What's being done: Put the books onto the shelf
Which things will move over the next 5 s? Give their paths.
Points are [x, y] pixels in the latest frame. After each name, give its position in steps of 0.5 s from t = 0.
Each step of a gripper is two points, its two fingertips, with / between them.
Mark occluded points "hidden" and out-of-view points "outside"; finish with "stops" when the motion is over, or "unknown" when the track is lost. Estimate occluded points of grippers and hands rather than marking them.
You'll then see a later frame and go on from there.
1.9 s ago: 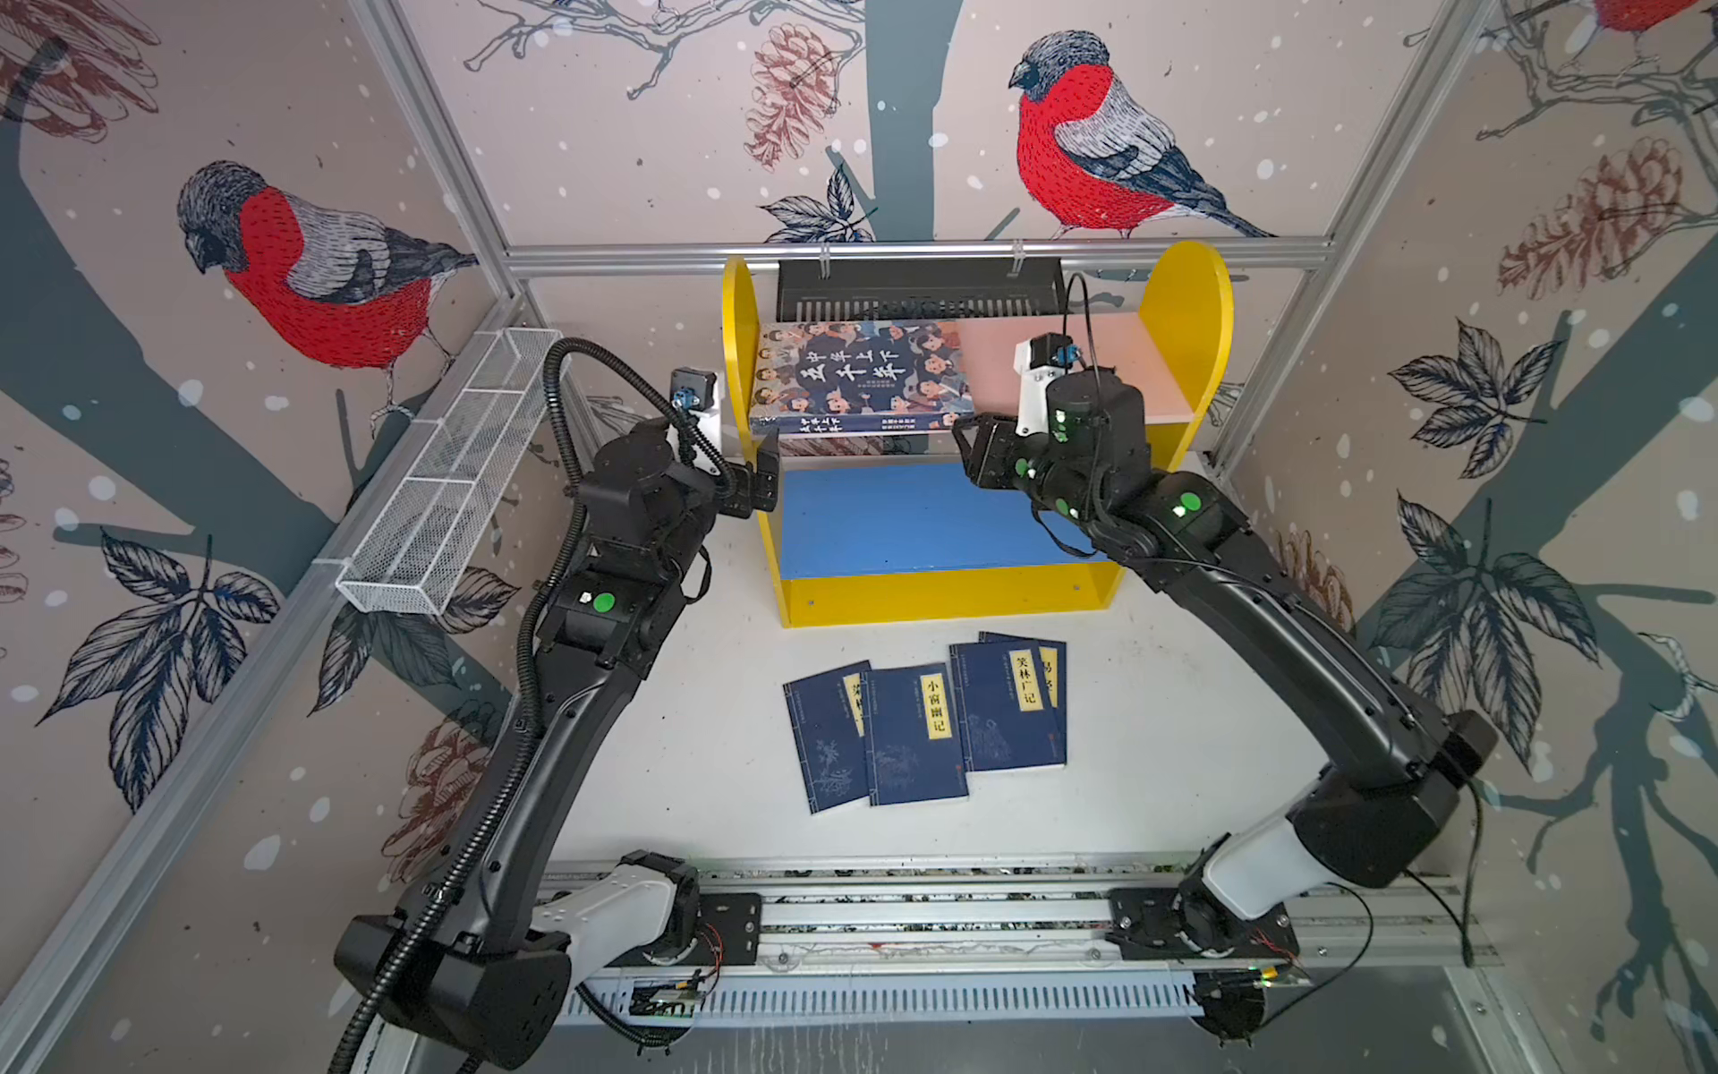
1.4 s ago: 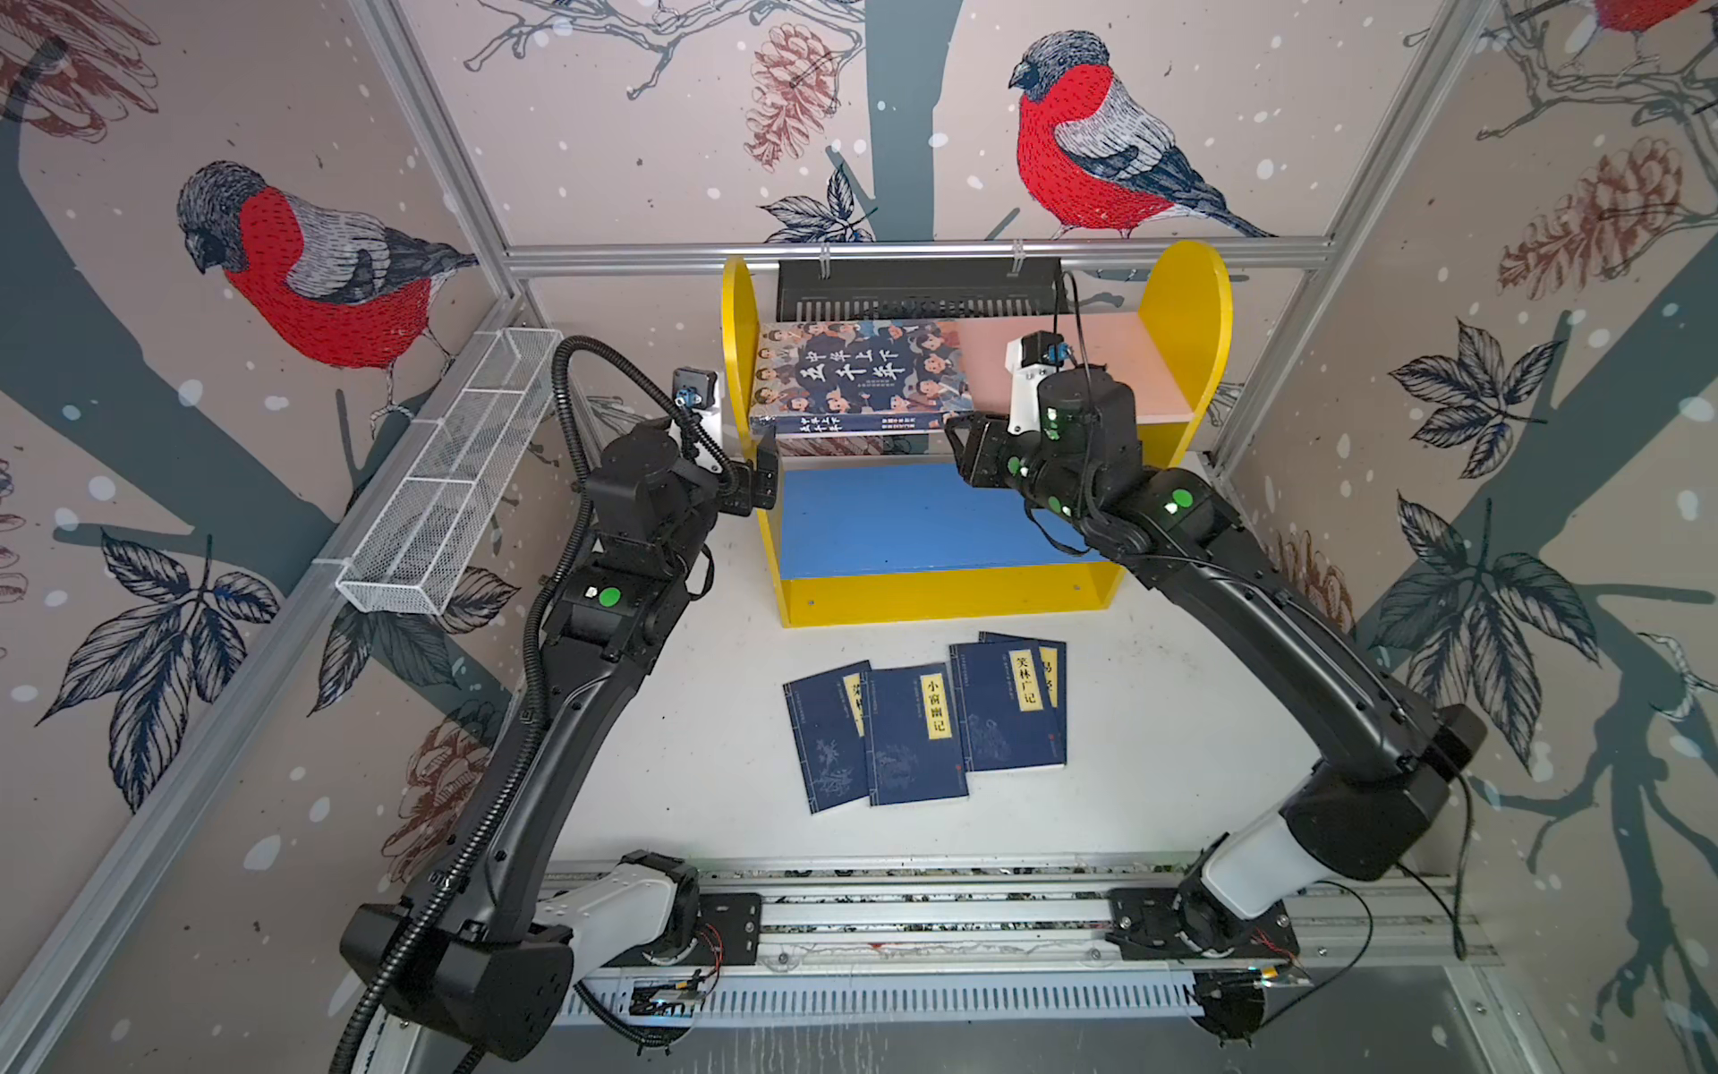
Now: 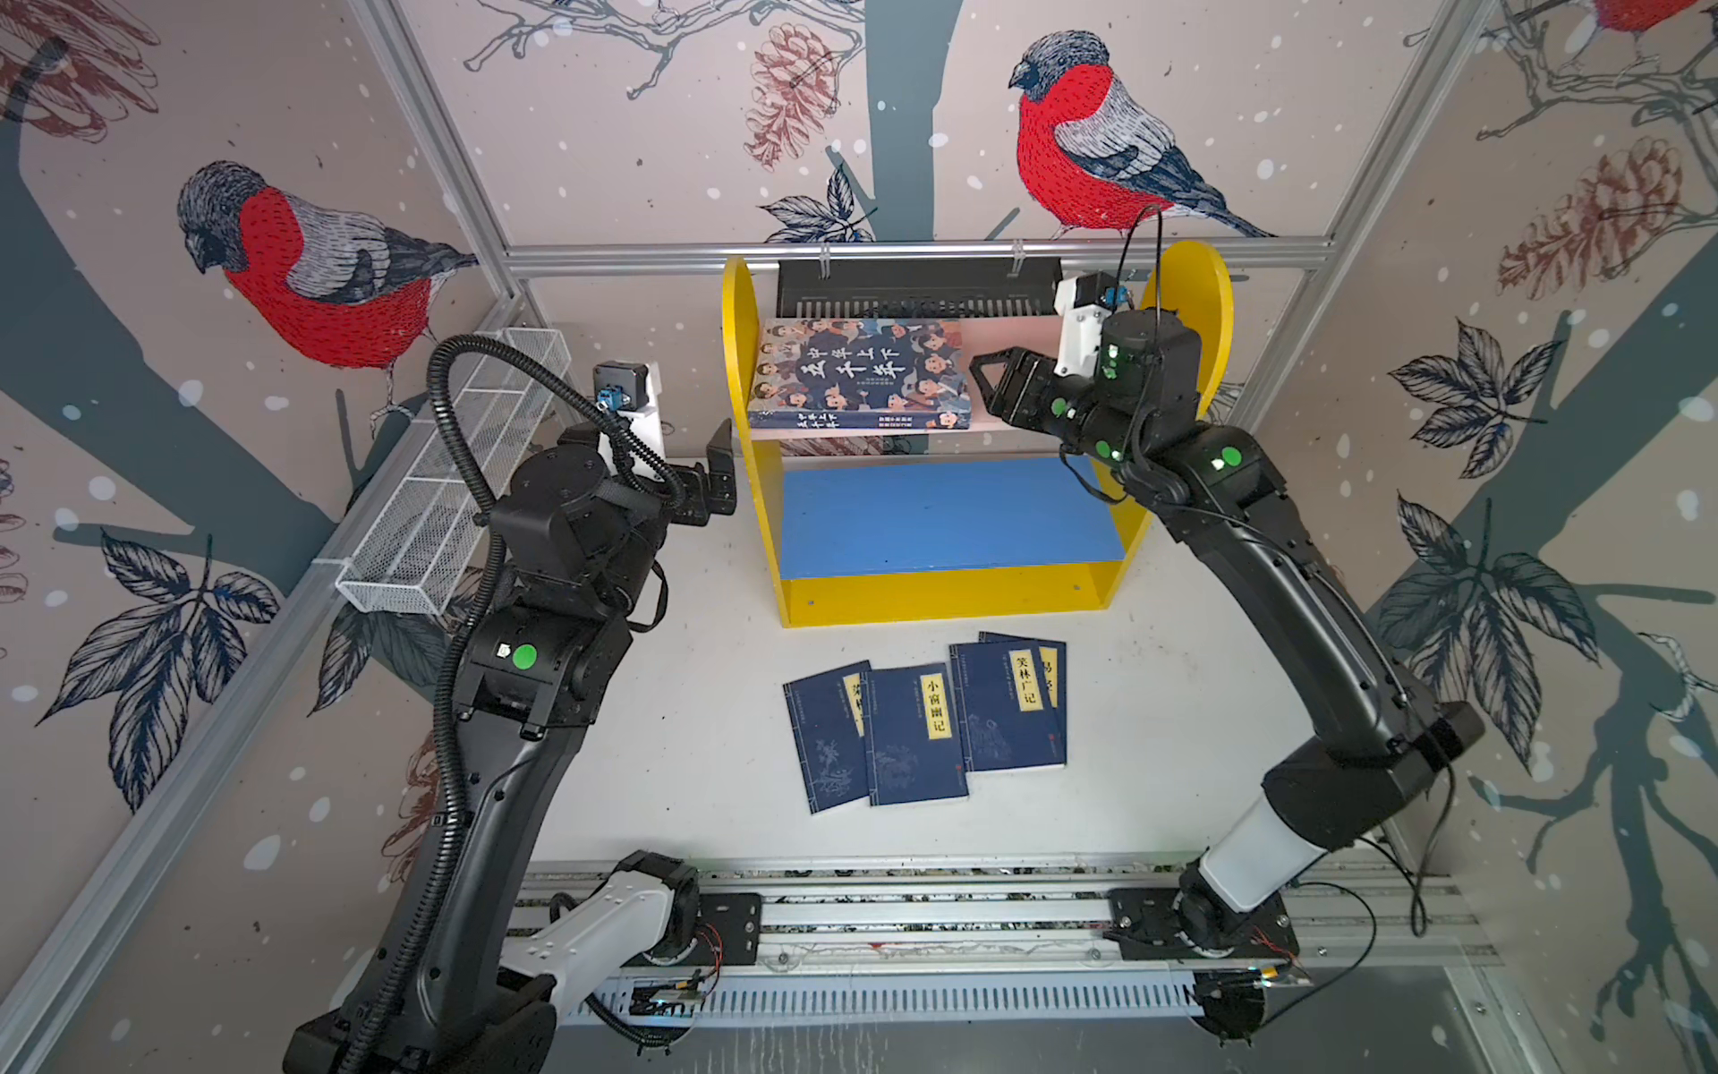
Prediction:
robot's left gripper: [627, 412]/[724, 423] [619, 414]/[718, 425] [622, 417]/[720, 428] [625, 420]/[722, 431] [627, 421]/[724, 432] [641, 438]/[735, 449] [723, 547]/[794, 562] [782, 637]/[832, 640] [791, 680]/[837, 673] [813, 709]/[853, 697] [830, 730]/[868, 724]
robot's right gripper: [974, 362]/[1011, 372] [951, 366]/[984, 379] [939, 356]/[968, 370] [929, 353]/[956, 367] [927, 351]/[953, 364] [951, 342]/[983, 358] [1001, 425]/[1039, 428] [1008, 629]/[1038, 619] [964, 701]/[1001, 697] [964, 692]/[996, 700] [941, 701]/[971, 707]

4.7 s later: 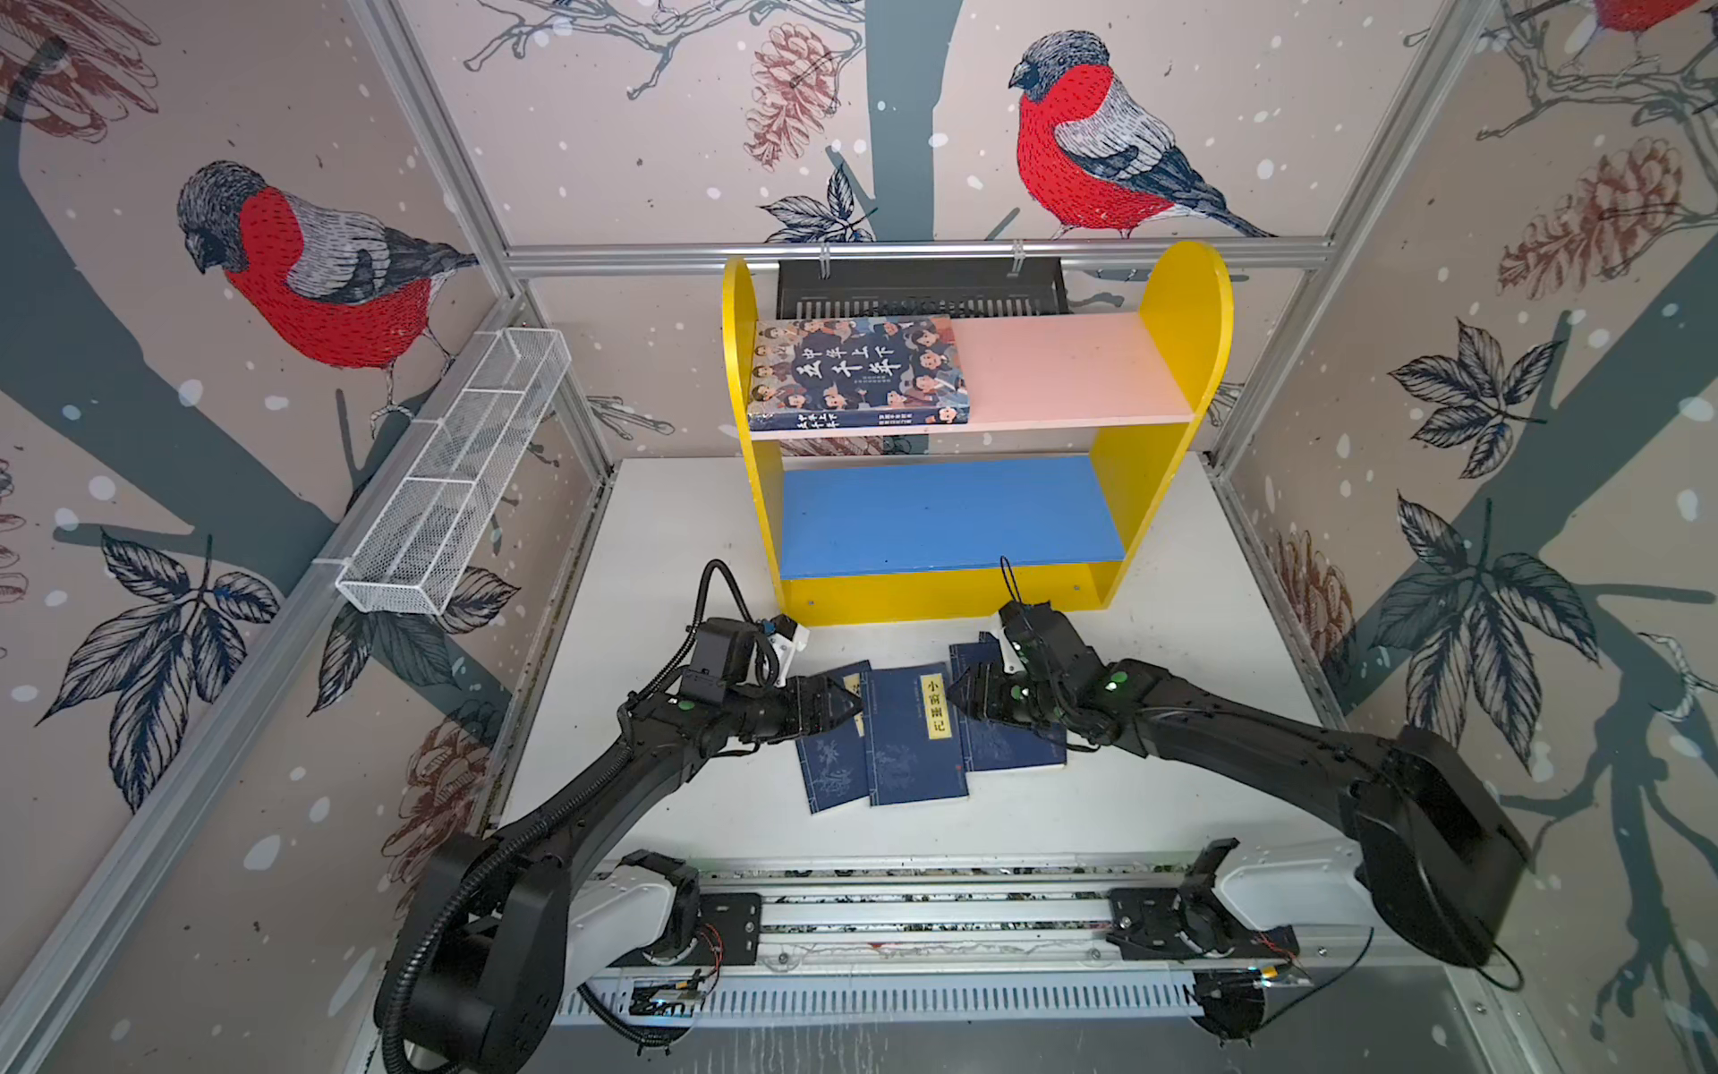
robot's left gripper: [823, 716]/[861, 706] [834, 740]/[873, 735] [843, 752]/[881, 746] [853, 750]/[889, 744] [858, 751]/[888, 743] [854, 743]/[883, 734] [830, 728]/[867, 720] [819, 723]/[858, 715] [815, 724]/[856, 715] [830, 724]/[864, 716] [840, 729]/[873, 722]
robot's right gripper: [950, 693]/[981, 700] [935, 705]/[964, 710] [924, 703]/[954, 706] [915, 714]/[944, 717] [913, 716]/[941, 719] [908, 713]/[936, 717] [899, 712]/[927, 715] [899, 712]/[927, 715] [917, 716]/[949, 720] [919, 736]/[948, 738] [921, 744]/[937, 746]

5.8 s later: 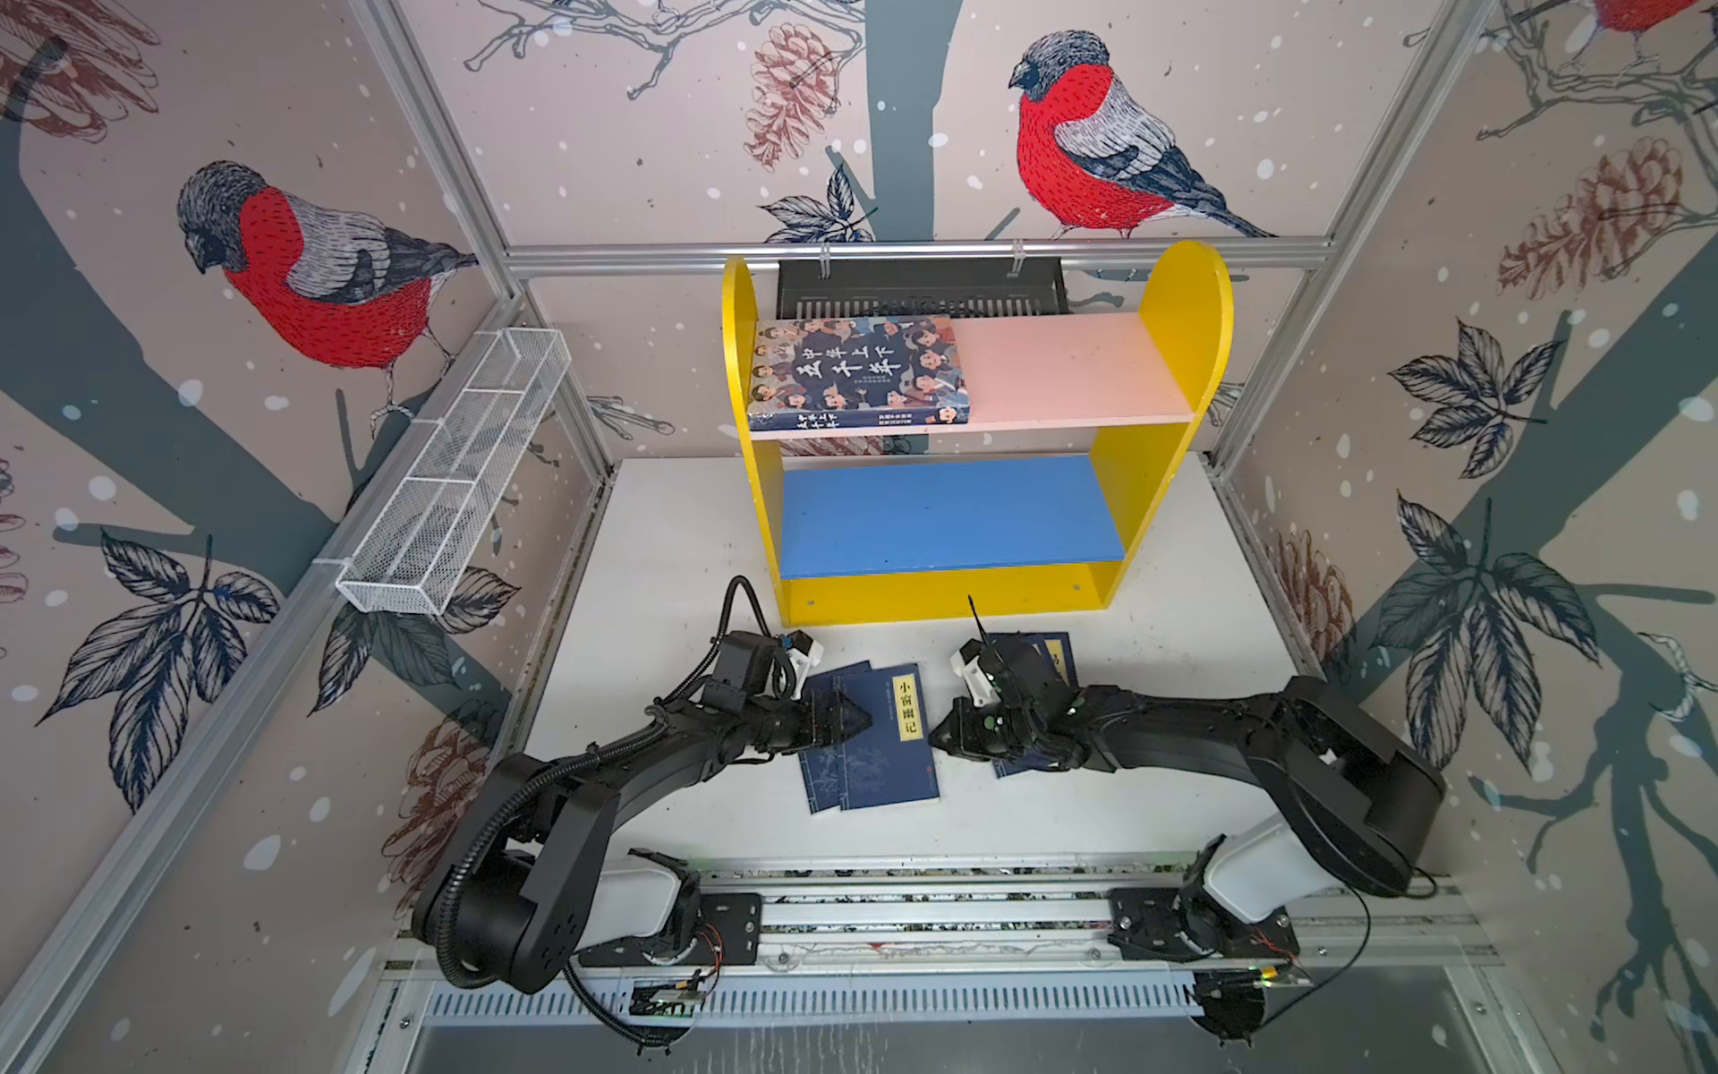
thin blue book with yellow label: [883, 733] [882, 733] [881, 733] [882, 734] [888, 737] [891, 735] [889, 727] [887, 720] [884, 710] [876, 693] [863, 675]
robot's left gripper: [833, 729]/[869, 721] [826, 726]/[863, 717] [819, 726]/[856, 717] [835, 728]/[869, 719] [846, 729]/[878, 720] [842, 727]/[878, 718] [843, 730]/[874, 721] [857, 738]/[881, 725] [863, 731]/[866, 730] [853, 716]/[857, 715] [841, 699]/[844, 696]
robot's right gripper: [930, 740]/[931, 740] [925, 728]/[926, 728] [917, 723]/[933, 727] [926, 757]/[950, 763] [919, 756]/[937, 764] [934, 758]/[936, 759] [928, 746]/[930, 747] [928, 746]/[929, 747] [918, 732]/[936, 740] [945, 698]/[967, 708] [923, 702]/[946, 713]

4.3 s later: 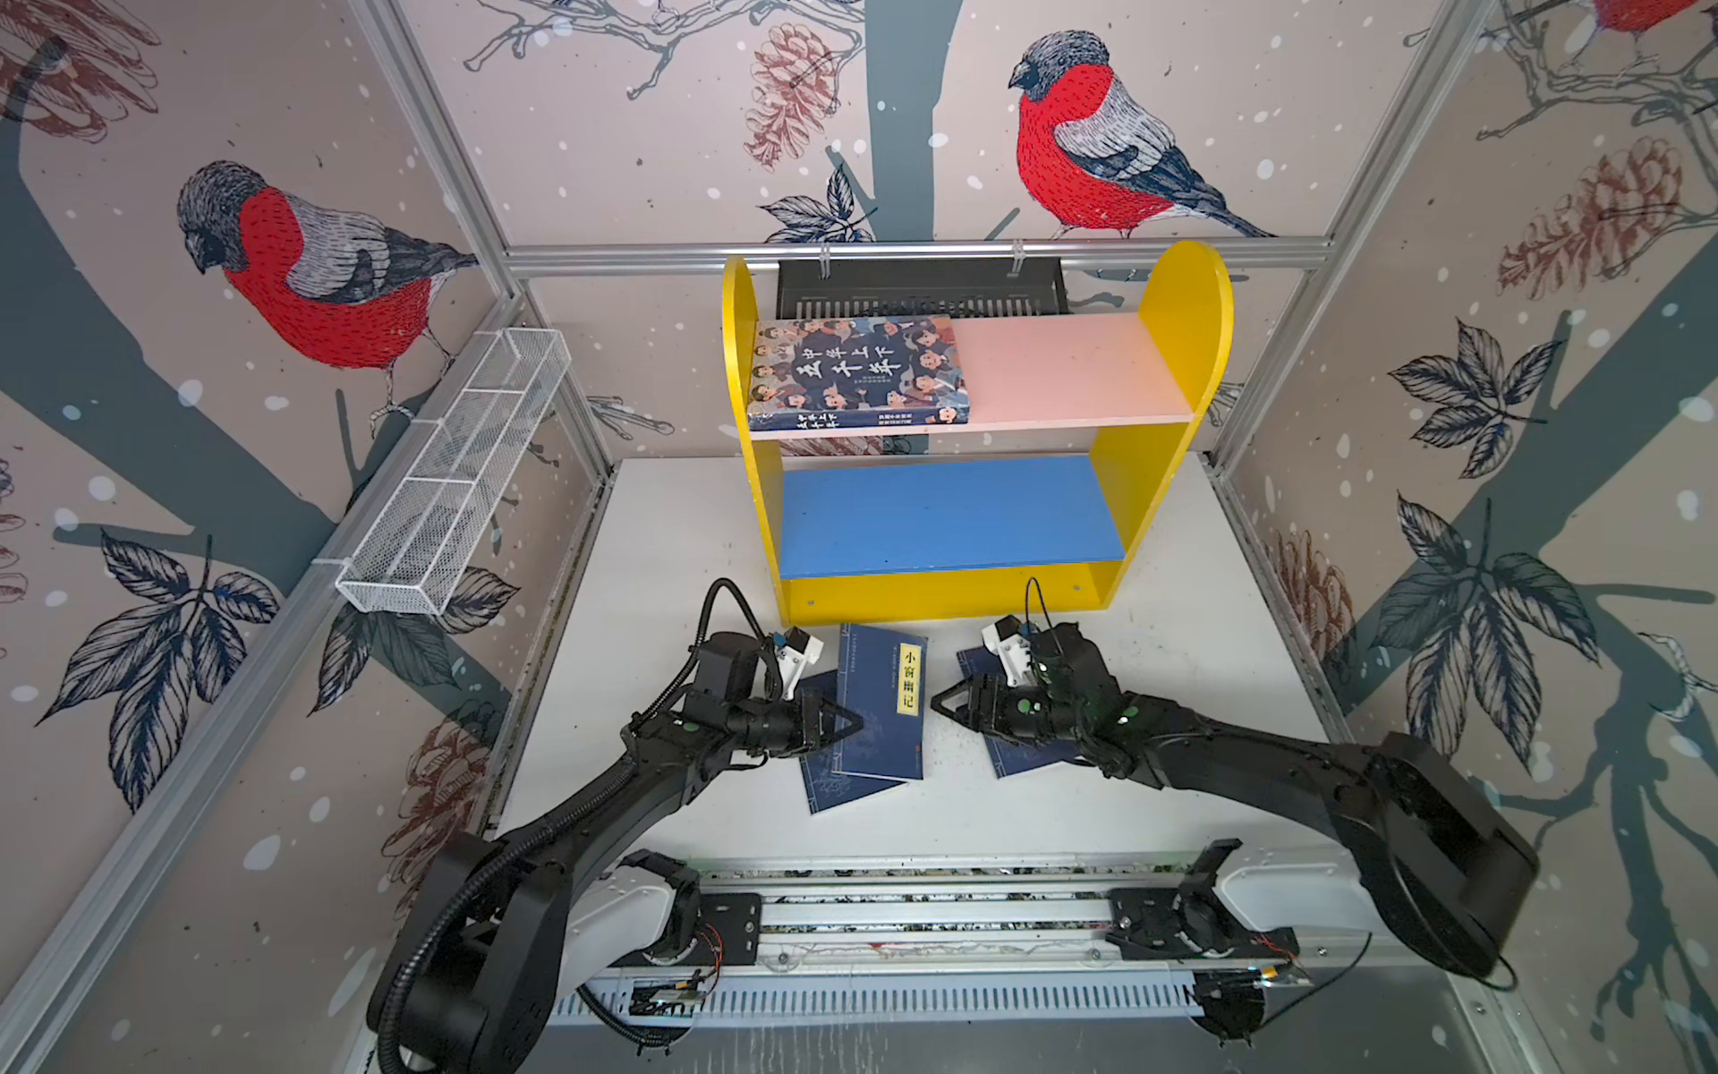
thin blue book with yellow label: [880, 701] [869, 681] [855, 664] [851, 637] [851, 633] [856, 629] [867, 635] [892, 645] [918, 655] [886, 695] [875, 703]
robot's left gripper: [857, 724]/[861, 722] [850, 706]/[854, 704] [830, 688]/[833, 684] [831, 661]/[832, 657] [832, 661]/[834, 656] [838, 656]/[839, 652] [835, 666]/[837, 658] [813, 672]/[824, 643] [817, 661]/[822, 631] [831, 659]/[833, 642] [844, 664]/[844, 662]
robot's right gripper: [933, 703]/[955, 713] [939, 694]/[962, 705] [891, 721]/[915, 733] [864, 727]/[884, 744] [876, 687]/[887, 707] [875, 666]/[880, 686] [873, 666]/[874, 668] [899, 663]/[900, 665] [950, 675]/[951, 676] [932, 706]/[933, 706] [924, 708]/[926, 710]

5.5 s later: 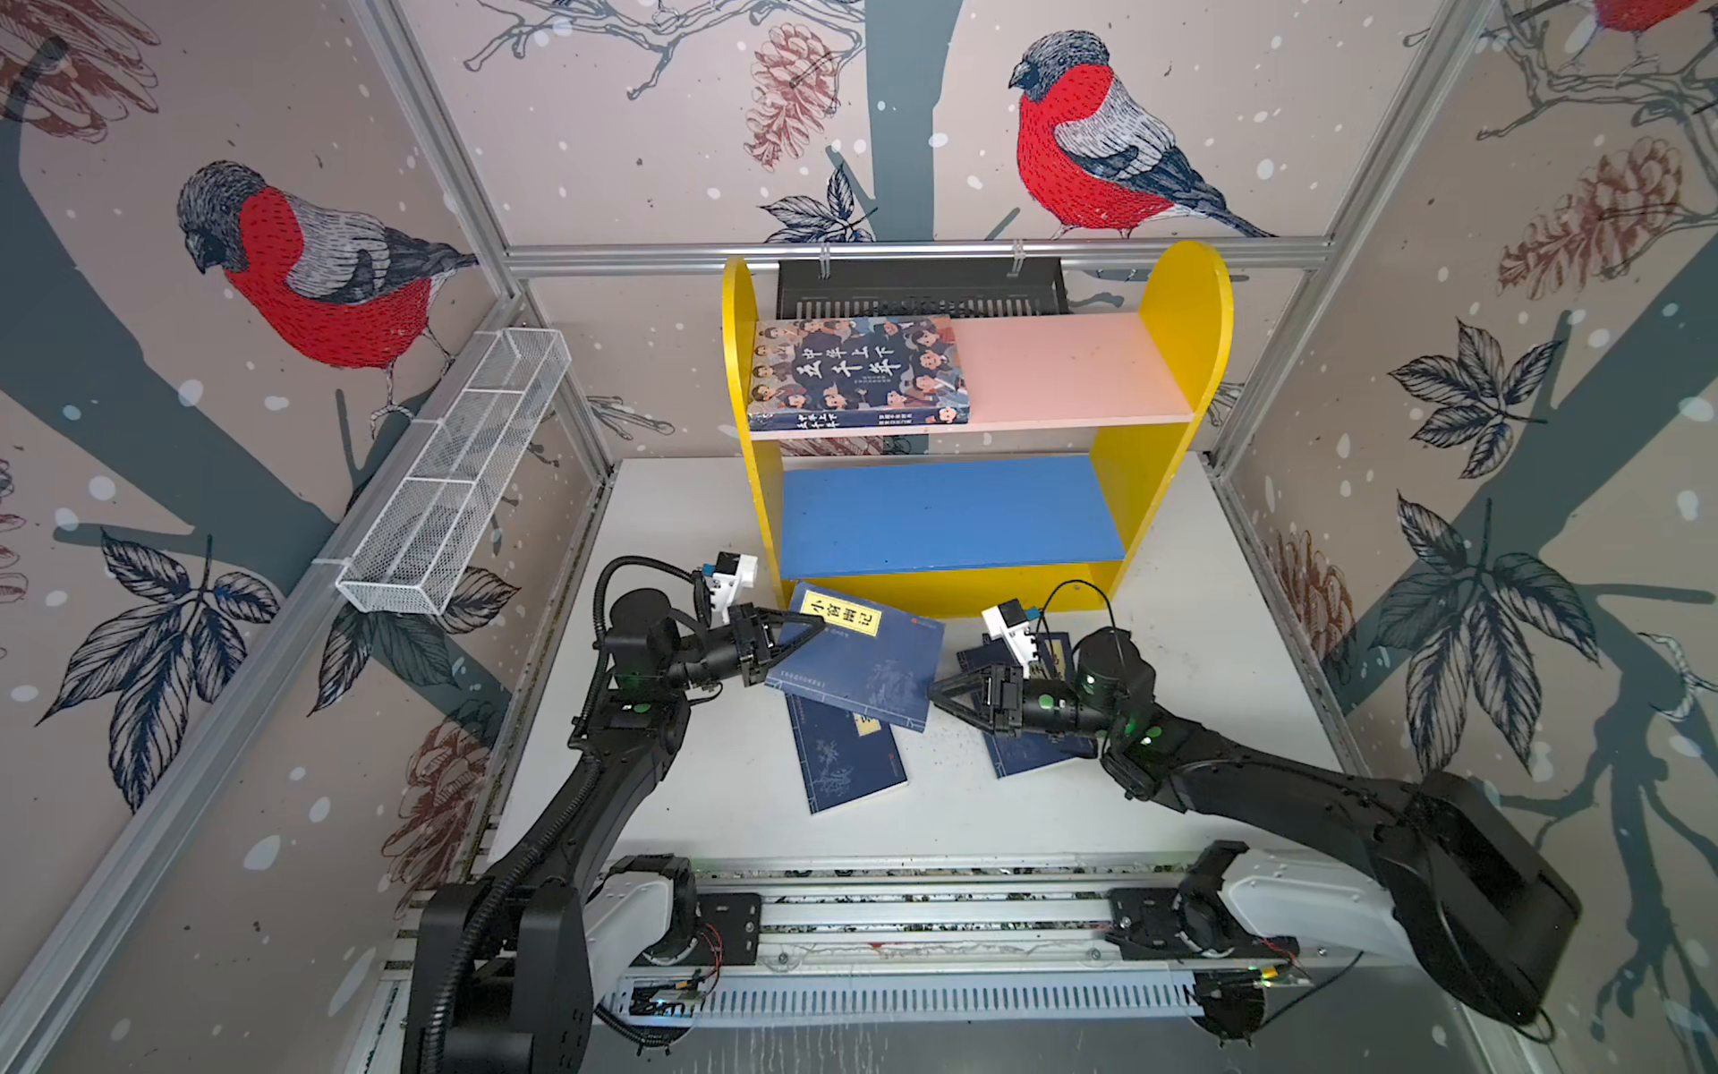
thin blue book with yellow label: [856, 655] [853, 647] [849, 642] [846, 642] [865, 611] [882, 563] [864, 531] stops
robot's left gripper: [822, 625]/[822, 623] [818, 614]/[818, 611] [812, 614]/[813, 611] [810, 617]/[810, 614] [782, 621]/[794, 592] [753, 603]/[780, 583] stops
robot's right gripper: [929, 692]/[935, 699] [894, 690]/[897, 696] [882, 686]/[882, 689] [881, 674]/[881, 679] [892, 644]/[893, 646] [910, 590]/[911, 592] [887, 553]/[889, 556] [873, 539]/[875, 541] [871, 540]/[879, 549] [887, 536]/[905, 550] [910, 521]/[933, 534]

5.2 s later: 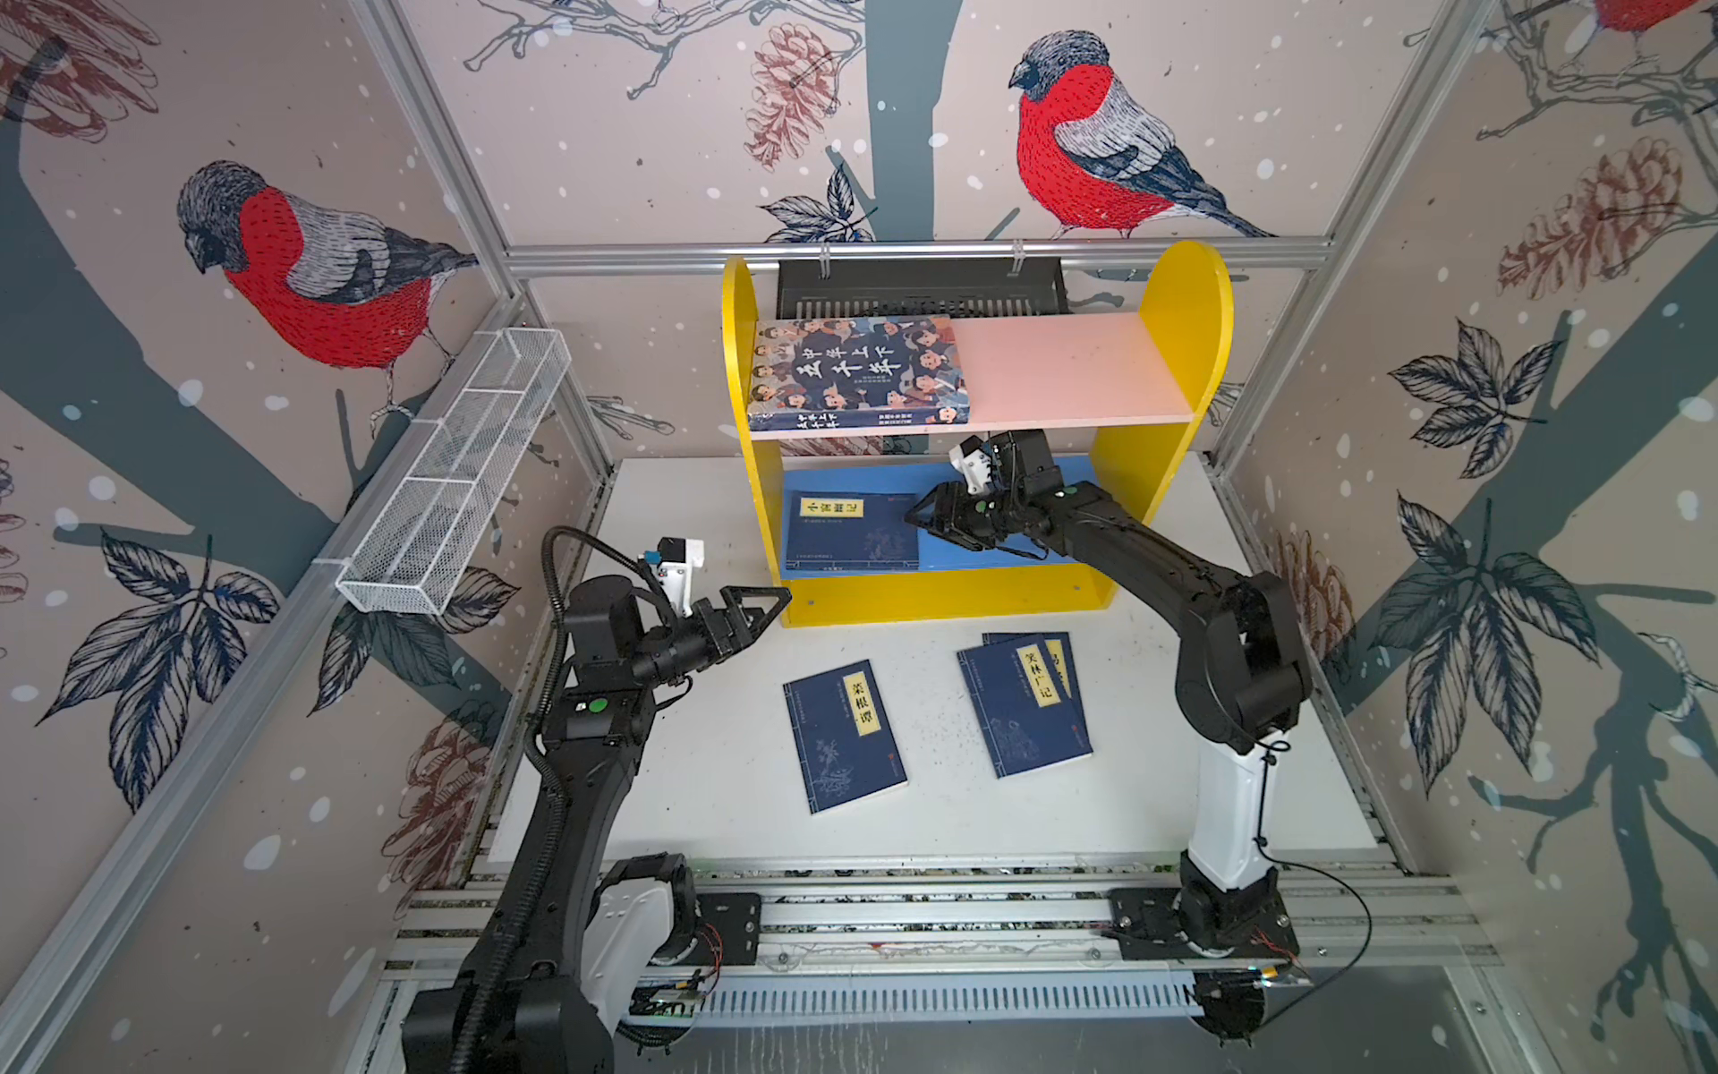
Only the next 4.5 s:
robot's left gripper: [763, 611]/[787, 594] [763, 611]/[787, 594] [763, 612]/[787, 595] [741, 648]/[773, 619] [745, 704]/[779, 669] [747, 734]/[785, 698] [749, 731]/[789, 697] [781, 738]/[820, 709] [791, 738]/[827, 709] [795, 737]/[830, 709]
robot's right gripper: [904, 518]/[926, 529] [891, 516]/[912, 526] [885, 515]/[906, 525] [918, 532]/[942, 544] [917, 668]/[945, 669] [903, 731]/[934, 733] [890, 729]/[923, 731] [896, 730]/[927, 734] [880, 728]/[909, 734] [874, 733]/[899, 739]

